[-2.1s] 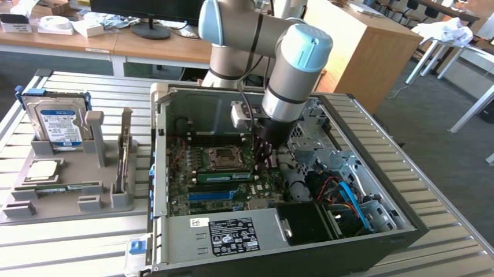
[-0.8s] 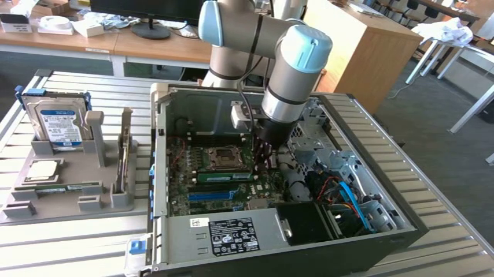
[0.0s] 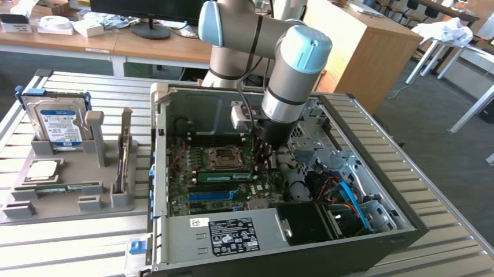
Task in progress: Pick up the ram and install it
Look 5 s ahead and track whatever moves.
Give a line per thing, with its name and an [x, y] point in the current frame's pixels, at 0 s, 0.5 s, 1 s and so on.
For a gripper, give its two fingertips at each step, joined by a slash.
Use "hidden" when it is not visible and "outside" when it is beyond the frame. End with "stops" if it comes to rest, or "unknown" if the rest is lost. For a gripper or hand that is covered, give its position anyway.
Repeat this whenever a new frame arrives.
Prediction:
gripper: [254, 175]/[254, 175] [255, 174]/[255, 174] [256, 171]/[256, 171] [257, 169]/[257, 169] [257, 167]/[257, 167] [257, 166]/[257, 166] [257, 166]/[258, 166] [256, 166]/[256, 166] [250, 166]/[250, 166] [244, 166]/[244, 166] [236, 166]/[236, 166]

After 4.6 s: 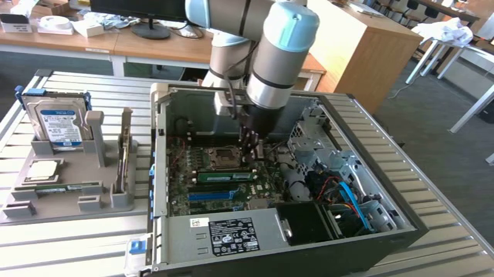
gripper: [242, 166]/[242, 166] [235, 166]/[235, 166] [228, 166]/[228, 166] [225, 166]/[225, 167] [222, 167]/[222, 167] [219, 167]/[219, 167] stops

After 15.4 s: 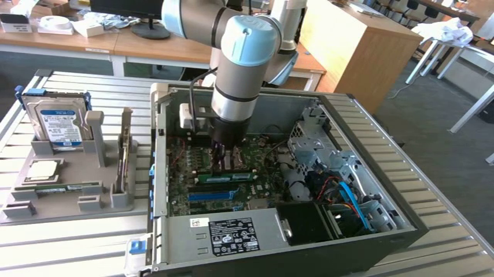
gripper: [215, 176]/[215, 176] [215, 176]/[215, 176] [215, 176]/[215, 176] [215, 176]/[215, 176] [215, 176]/[215, 176] [215, 176]/[215, 176] [216, 175]/[216, 175] [216, 172]/[216, 172] [217, 170]/[217, 170] [217, 167]/[217, 167] [218, 164]/[218, 164]

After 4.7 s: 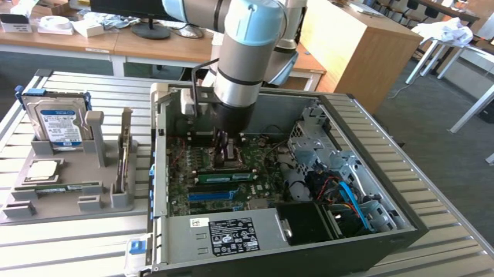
gripper: [217, 166]/[217, 166] [218, 163]/[218, 163] [219, 159]/[219, 159] [220, 154]/[220, 154] [221, 150]/[221, 150] [222, 145]/[222, 145] [223, 141]/[223, 141] [224, 137]/[224, 137] [224, 134]/[224, 134] [225, 134]/[225, 134] [229, 134]/[229, 134]

